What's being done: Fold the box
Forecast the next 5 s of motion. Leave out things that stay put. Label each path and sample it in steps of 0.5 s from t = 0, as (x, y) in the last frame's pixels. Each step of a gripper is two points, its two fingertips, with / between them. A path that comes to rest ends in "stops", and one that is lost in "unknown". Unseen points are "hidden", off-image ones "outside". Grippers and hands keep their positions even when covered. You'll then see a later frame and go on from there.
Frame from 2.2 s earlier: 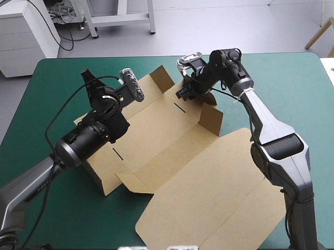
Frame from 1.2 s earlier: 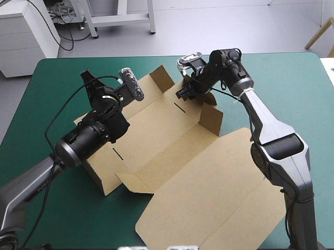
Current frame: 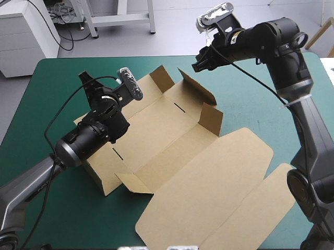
brown cardboard box: (187, 165) (187, 165) (187, 165) (187, 165) (187, 165) (187, 165) (187, 165) (188, 164) (188, 162) (185, 160) (179, 162)
left gripper: (100, 124)/(103, 128) (86, 128)/(89, 131) (65, 133)/(69, 135) (57, 135)/(60, 137) (57, 136)/(61, 139) (55, 139)/(59, 141) stops
right gripper: (201, 69)/(207, 62) (210, 73)/(217, 65) (212, 93)/(219, 85) (212, 104)/(220, 99) (211, 109)/(219, 104) (207, 118)/(215, 113) (207, 125)/(214, 119) (208, 123)/(212, 119) (208, 119)/(209, 116) (199, 112)/(200, 109) (187, 110)/(188, 107)

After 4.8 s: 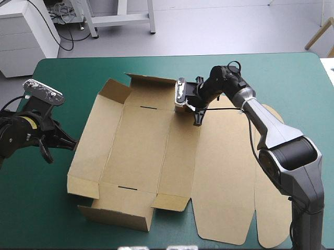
left gripper: (57, 141)/(61, 143) (57, 141)/(61, 143) (57, 141)/(61, 143) (57, 141)/(61, 143) (57, 141)/(61, 143) (57, 141)/(61, 143) (64, 137)/(68, 139) (61, 124)/(64, 127) (46, 116)/(49, 119) (32, 110)/(34, 114) (44, 130)/(46, 134)
right gripper: (190, 109)/(190, 106) (183, 111)/(183, 108) (176, 113)/(176, 109) (171, 109)/(171, 104) (184, 89)/(186, 80) (239, 76)/(243, 68) (271, 101)/(275, 94) (279, 115)/(282, 107) stops

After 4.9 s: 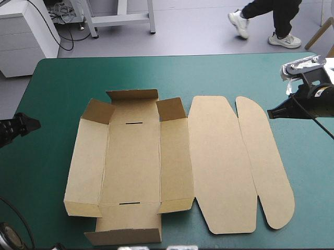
brown cardboard box: (174, 164) (174, 164) (174, 164) (174, 164) (174, 164) (174, 164) (175, 164) (179, 166) (177, 163) (170, 157) (171, 161)
left gripper: (39, 122)/(40, 126) (58, 150)/(60, 154) (77, 161)/(78, 165) (88, 170)/(81, 174) (100, 180)/(84, 183) (105, 176)/(88, 180) (99, 175)/(91, 178) (97, 170)/(94, 173) (104, 141)/(101, 141) (113, 108)/(111, 106) (122, 107)/(121, 104)
right gripper: (281, 116)/(284, 107) (281, 116)/(284, 107) (281, 116)/(284, 107) (281, 116)/(284, 108) (280, 117)/(283, 109) (280, 117)/(283, 109) (280, 118)/(283, 109) (280, 115)/(284, 104) (282, 113)/(290, 95) (285, 113)/(295, 92) (285, 113)/(295, 92)

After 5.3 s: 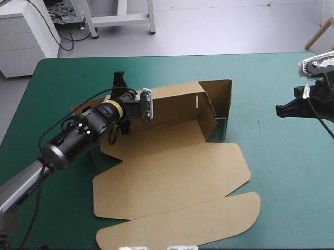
brown cardboard box: (169, 164) (164, 173) (163, 171) (163, 171) (163, 171) (163, 171) (163, 171) (162, 171) stops
left gripper: (125, 108)/(125, 105) (127, 118)/(126, 114) (130, 116)/(129, 112) stops
right gripper: (285, 113)/(295, 92) (282, 110)/(291, 92) (280, 109)/(288, 92) (263, 77)/(272, 84) (239, 64)/(250, 71) (226, 74)/(236, 77) (218, 90)/(225, 88) (224, 106)/(229, 110) (216, 125)/(223, 127) (208, 129)/(217, 132) (201, 133)/(211, 137)

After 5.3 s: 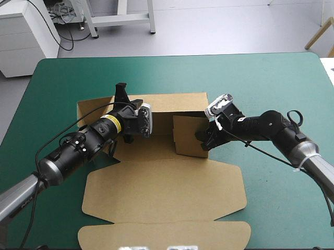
brown cardboard box: (160, 172) (160, 171) (165, 173) (172, 177) (175, 177) (179, 175) (185, 173) (190, 170) (200, 167) (208, 164) (207, 159)
left gripper: (130, 116)/(130, 112) (131, 119)/(131, 109) (141, 142)/(146, 108) (155, 159)/(161, 109) (164, 161)/(169, 116) (155, 157)/(152, 113) (123, 141)/(119, 107) (80, 118)/(76, 100) (74, 113)/(70, 98) (70, 110)/(65, 95) (70, 110)/(65, 96)
right gripper: (196, 135)/(208, 140) (201, 131)/(209, 135) (204, 127)/(210, 131) (204, 125)/(210, 130) (205, 124)/(211, 129) (208, 122)/(213, 126) (213, 120)/(218, 123) (221, 118)/(225, 120) (229, 111)/(234, 112) (236, 104)/(241, 105) (235, 95)/(242, 98)

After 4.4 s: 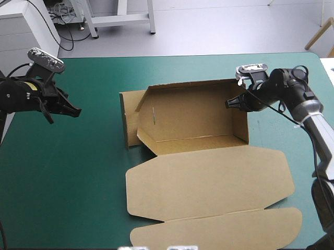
brown cardboard box: (208, 165) (207, 160) (207, 156) (207, 155) (207, 155) (207, 155) (207, 154) (208, 153) (209, 154) (229, 147) (235, 141)
left gripper: (70, 110)/(65, 95) (70, 110)/(65, 96) (70, 111)/(65, 96) (70, 111)/(65, 97) (70, 112)/(65, 98) (69, 114)/(64, 100) (69, 116)/(64, 101) (69, 116)/(64, 102) (69, 115)/(64, 101) (71, 113)/(65, 101) (75, 121)/(71, 113)
right gripper: (236, 106)/(241, 106) (235, 97)/(242, 99) (234, 89)/(243, 92) (235, 89)/(245, 93) (232, 96)/(243, 97) (226, 104)/(238, 101) (226, 104)/(237, 102) (228, 103)/(236, 101) (230, 101)/(235, 100) (260, 88)/(265, 87) (275, 78)/(280, 77)

